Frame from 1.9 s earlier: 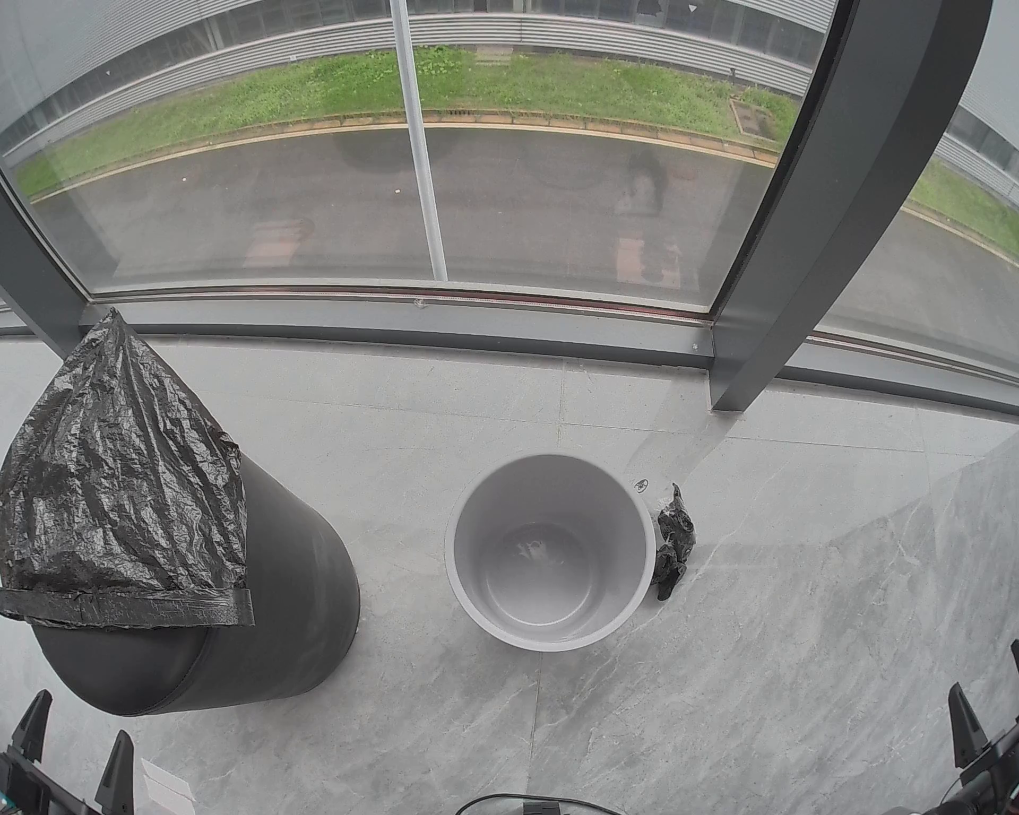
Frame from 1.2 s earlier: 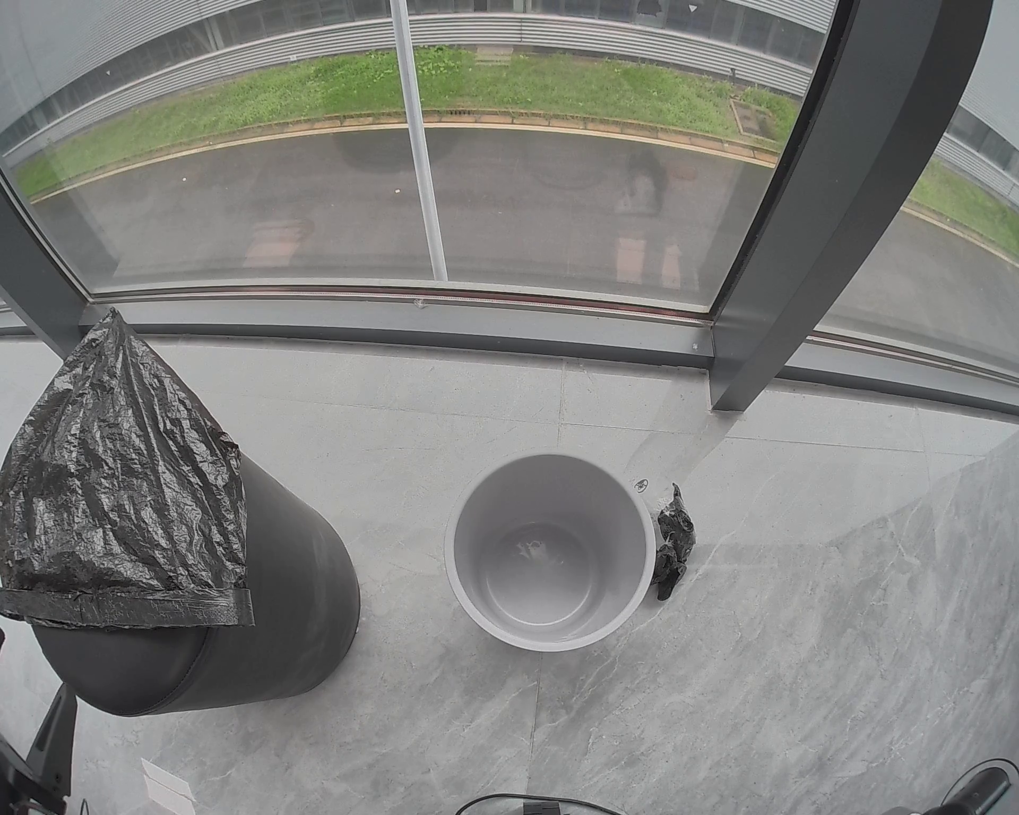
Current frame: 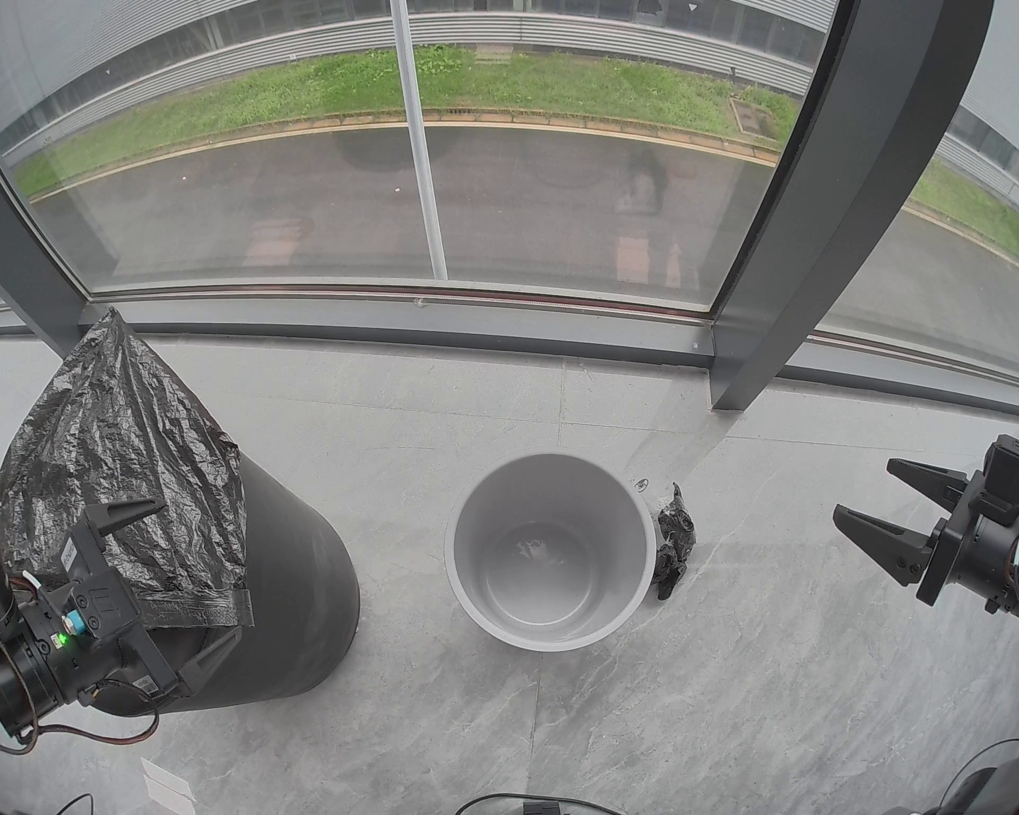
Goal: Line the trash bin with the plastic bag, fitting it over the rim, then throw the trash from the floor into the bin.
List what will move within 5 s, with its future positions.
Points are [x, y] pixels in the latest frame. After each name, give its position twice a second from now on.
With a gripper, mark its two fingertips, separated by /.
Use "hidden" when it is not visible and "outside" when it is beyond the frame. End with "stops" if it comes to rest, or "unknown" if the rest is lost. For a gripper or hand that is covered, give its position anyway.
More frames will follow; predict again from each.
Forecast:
black plastic bin liner: [124, 497] [124, 497] [124, 490] [118, 482] [111, 474] [111, 452] [139, 388] [271, 266] [373, 233] [408, 241] [395, 231]
robot's left gripper: [166, 510]/[237, 629] [165, 523]/[231, 637] [172, 480]/[241, 586] [180, 487]/[237, 574] [195, 514]/[199, 519] [170, 355]/[174, 357] [192, 219]/[195, 214] [295, 72]/[295, 63] [367, 34]/[368, 26] [394, 69]/[396, 60] [407, 46]/[409, 36]
robot's right gripper: [843, 510]/[892, 466] [838, 516]/[888, 472] [840, 518]/[890, 474] [841, 517]/[891, 473] [841, 520]/[891, 475] [852, 484]/[900, 450] [775, 401]/[838, 389] [516, 476]/[641, 435] [436, 558]/[564, 502] [427, 544]/[545, 497] [389, 517]/[505, 472]

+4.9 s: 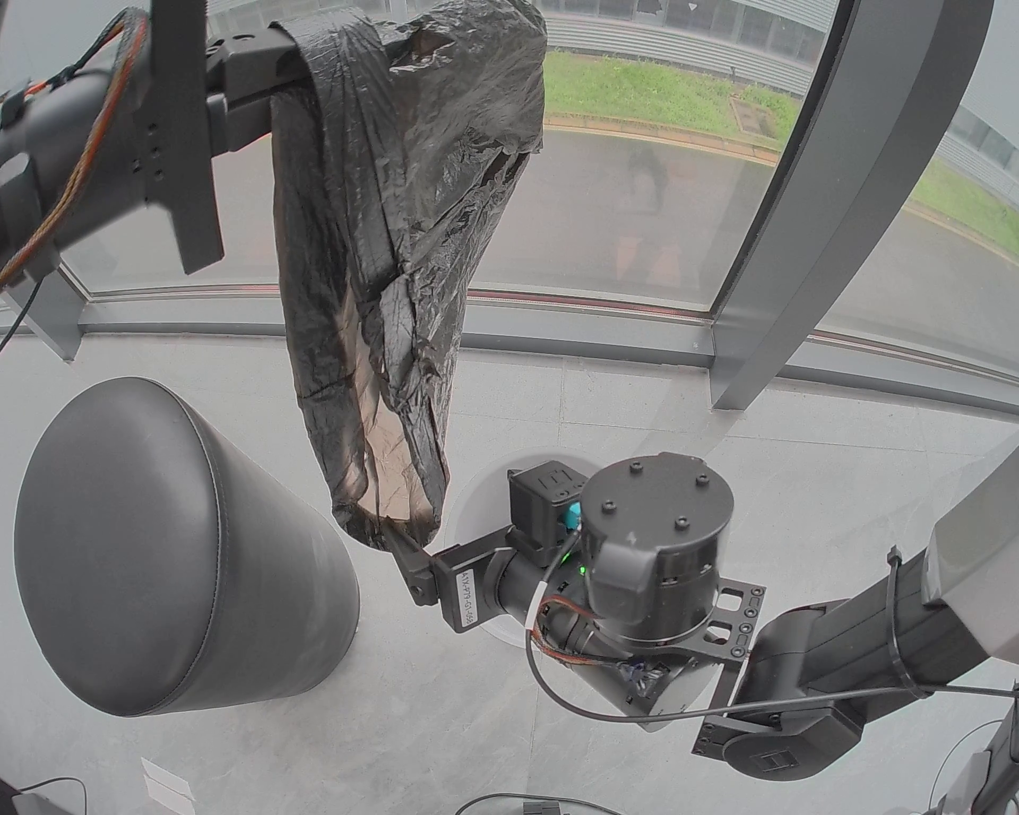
black plastic bin liner: [395, 236] [398, 215] [369, 223] [363, 255] [422, 406] [497, 476] [553, 545] [568, 577] [559, 576] [541, 555] [523, 537]
robot's left gripper: [409, 51]/[411, 41] [387, 38]/[389, 28] [360, 33]/[361, 22] [361, 62]/[363, 51] [353, 238]/[356, 231] [304, 416]/[308, 414] [315, 525]/[319, 525] [365, 565]/[369, 566] [411, 538]/[415, 537] [408, 495]/[412, 494] [406, 456]/[409, 455]
robot's right gripper: [393, 523]/[510, 478] [397, 482]/[507, 445] [392, 482]/[502, 442] [461, 488]/[466, 486] [586, 552]/[589, 549] [720, 534]/[723, 531] [826, 529]/[828, 526] [779, 546]/[781, 543] [698, 533]/[701, 531] [653, 526]/[655, 524] [616, 513]/[619, 511]

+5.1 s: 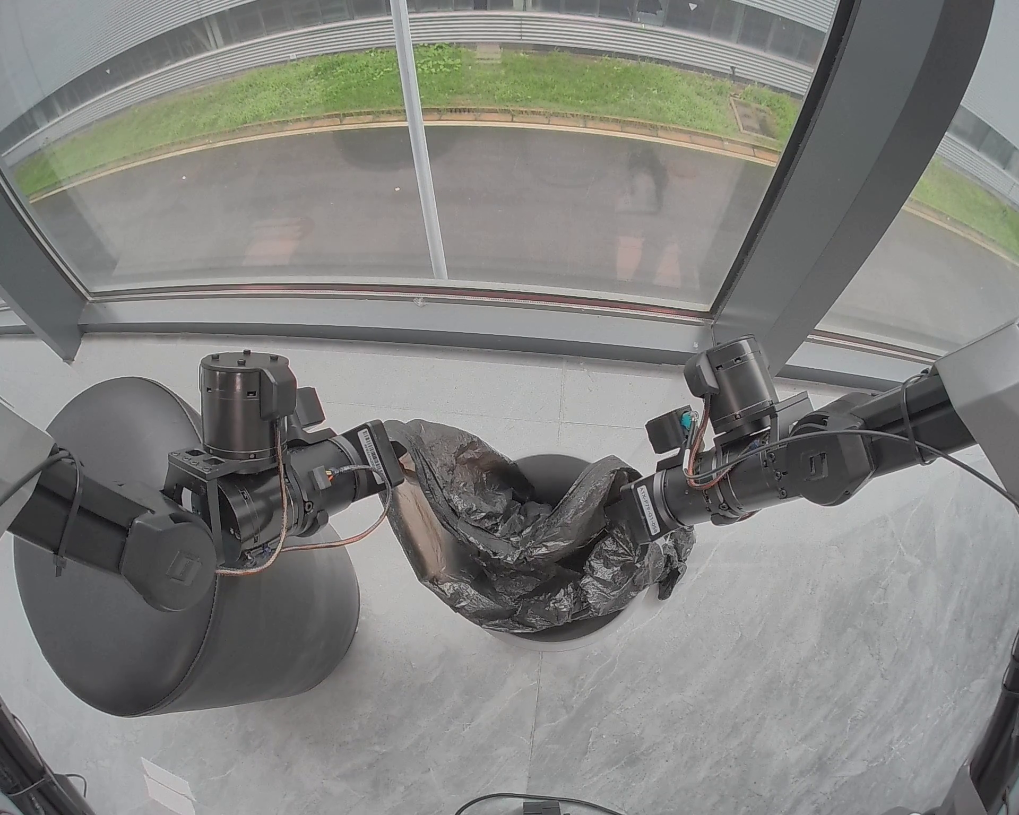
black plastic bin liner: [519, 533] [510, 542] [517, 556] [535, 572] [553, 589] [549, 584] stops
robot's left gripper: [402, 452]/[405, 450] [395, 458]/[398, 457] [416, 503]/[419, 501] [441, 535]/[444, 533] [445, 551]/[448, 549] [451, 555]/[454, 554] [458, 558]/[462, 556] [462, 546]/[465, 544] stops
robot's right gripper: [610, 513]/[613, 511] [592, 527]/[594, 526] [618, 583]/[621, 581] [656, 591]/[658, 590] [661, 603]/[664, 601] [646, 620]/[697, 588] [611, 576]/[674, 534] [539, 603]/[605, 551] [523, 622]/[586, 570] [530, 642]/[591, 589] [535, 637]/[596, 586]

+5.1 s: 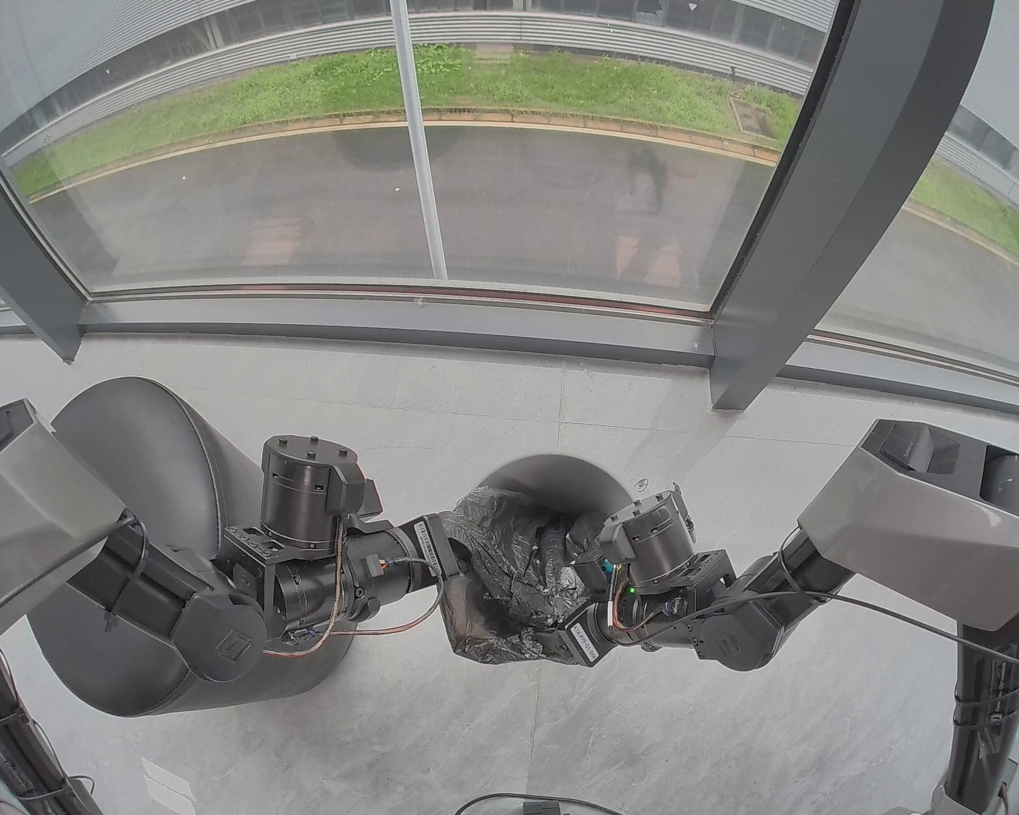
black plastic bin liner: [548, 578] [549, 576] [549, 573] [551, 558] [551, 542] [551, 535] [551, 532] [551, 530] stops
grey round trash bin: [549, 552] [549, 552] [549, 552] [549, 552] [549, 546] [549, 542] [549, 540] [549, 538] stops
robot's left gripper: [462, 549]/[465, 548] [461, 550]/[465, 549] [459, 556]/[462, 555] [455, 547]/[459, 546] [439, 507]/[442, 506] [442, 505]/[445, 504] [433, 497]/[436, 496] [432, 499]/[435, 498] [393, 508]/[462, 495] [380, 504]/[452, 494] [378, 503]/[450, 493]
robot's right gripper: [540, 632]/[591, 589] [569, 601]/[572, 599] [588, 543]/[592, 541] [608, 488]/[611, 486] [606, 453]/[609, 451] [607, 435]/[610, 433] [596, 435]/[599, 434] [595, 433]/[598, 431] [595, 432]/[598, 430] [595, 427]/[599, 426] [595, 421]/[598, 420]

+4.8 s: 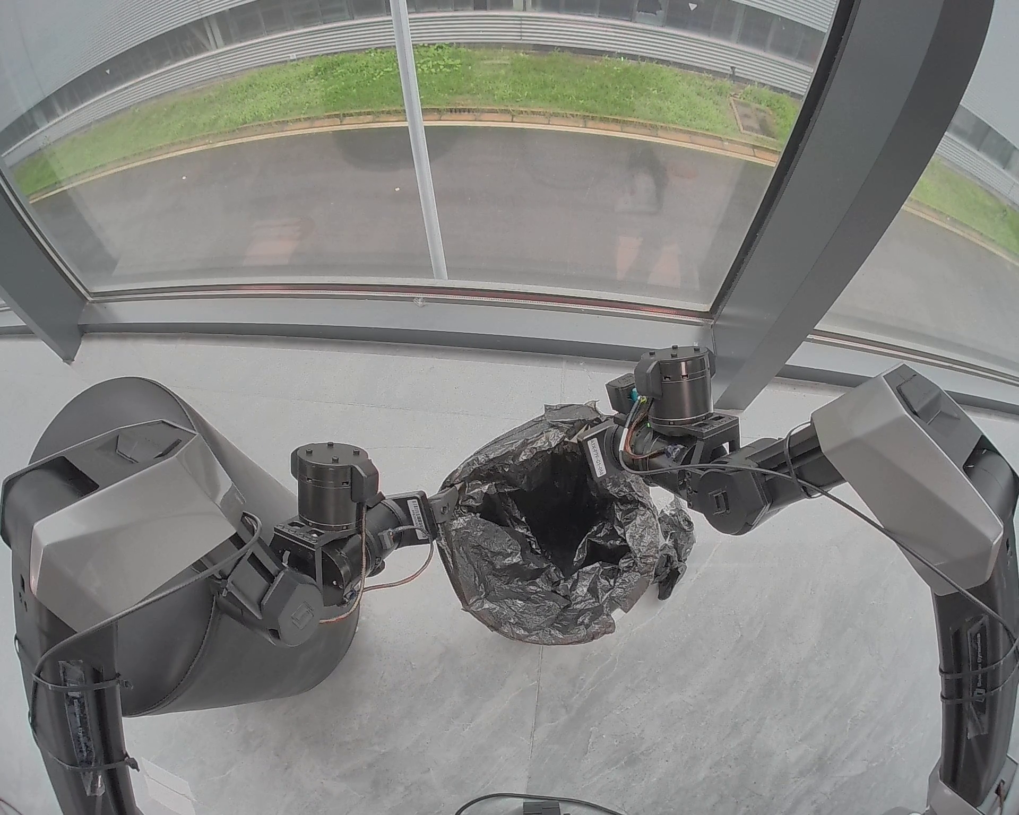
robot's left gripper: [380, 503]/[451, 493] [376, 503]/[447, 492] [376, 503]/[446, 492] [375, 504]/[446, 492] [377, 496]/[449, 480] [378, 495]/[451, 478] [379, 497]/[452, 478] [443, 516]/[525, 495] [499, 566]/[582, 559] [502, 551]/[582, 555] [504, 565]/[584, 572]
robot's right gripper: [595, 424]/[598, 423] [593, 416]/[596, 415] [564, 426]/[624, 401] [561, 415]/[632, 388] [550, 406]/[625, 380] [523, 437]/[596, 409] [524, 462]/[595, 434] [531, 461]/[604, 433] [562, 437]/[640, 416] [581, 436]/[658, 417] [586, 441]/[662, 423]

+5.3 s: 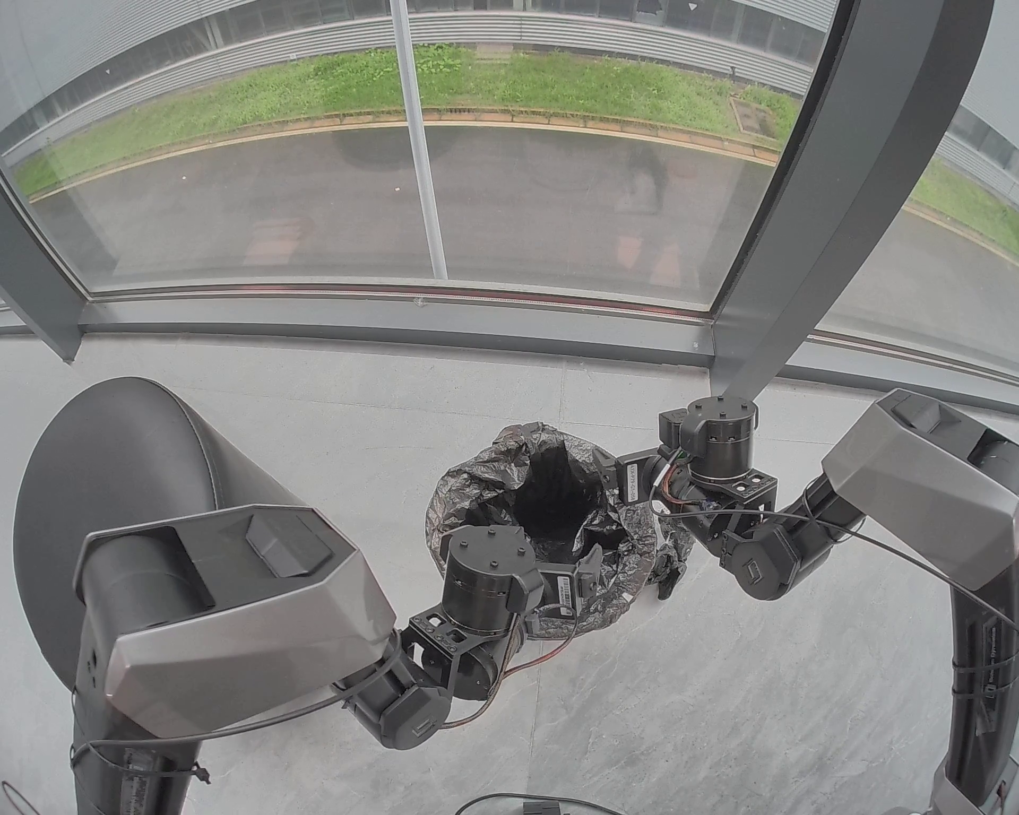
black plastic bin liner: [545, 532] [566, 495] [551, 484] [536, 486] [535, 487] [535, 487] [535, 487] [536, 495] [537, 506] stops
grey round trash bin: [543, 535] [565, 498] [550, 487] [536, 489] [535, 490] [535, 490] [535, 490] [536, 499] [537, 509] stops
robot's left gripper: [510, 547]/[595, 553] [490, 488]/[589, 489] [480, 474]/[578, 472] [480, 475]/[577, 470] [462, 472]/[556, 462] [434, 473]/[525, 459] [426, 477]/[515, 465] [427, 476]/[517, 467] [425, 476]/[515, 469] [423, 482]/[511, 474] [420, 484]/[507, 475]
robot's right gripper: [600, 451]/[673, 435] [647, 467]/[714, 457] [611, 482]/[681, 468] [587, 495]/[660, 480] [653, 478]/[727, 468] [676, 469]/[743, 464] [665, 481]/[728, 477] [664, 486]/[727, 481] [663, 505]/[725, 499] [657, 523]/[718, 514] [656, 531]/[715, 521]

